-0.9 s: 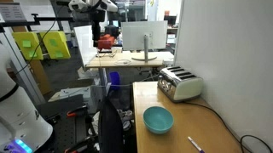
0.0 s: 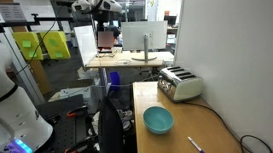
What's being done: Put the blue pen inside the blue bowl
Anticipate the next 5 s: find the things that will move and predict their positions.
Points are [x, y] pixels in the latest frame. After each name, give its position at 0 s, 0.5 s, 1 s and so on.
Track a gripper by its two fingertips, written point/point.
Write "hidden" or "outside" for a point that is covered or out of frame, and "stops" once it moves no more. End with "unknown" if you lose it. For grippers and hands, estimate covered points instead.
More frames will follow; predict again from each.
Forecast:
blue and white pen: [199, 148] [199, 148] [199, 148] [199, 148] [199, 148] [199, 148] [199, 148] [199, 148] [200, 147] [205, 144] [210, 140]
gripper: [101, 47]/[100, 40] [128, 61]/[131, 52] [153, 86]/[160, 77] [166, 106]/[177, 98] [178, 113]/[189, 105] [180, 115]/[191, 107] [191, 137]/[204, 128] [190, 146]/[202, 139] [194, 149]/[203, 145] [200, 147]/[202, 146] [206, 140]/[208, 139]

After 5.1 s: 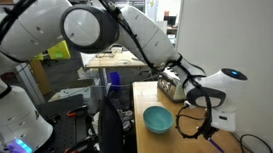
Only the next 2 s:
blue and white pen: [210, 140] [194, 127] [175, 117] [163, 116] [157, 118]
gripper: [206, 138]/[208, 137] [192, 124]/[194, 123] [171, 116]/[173, 115] [161, 111]/[162, 110] [154, 109]/[159, 106]

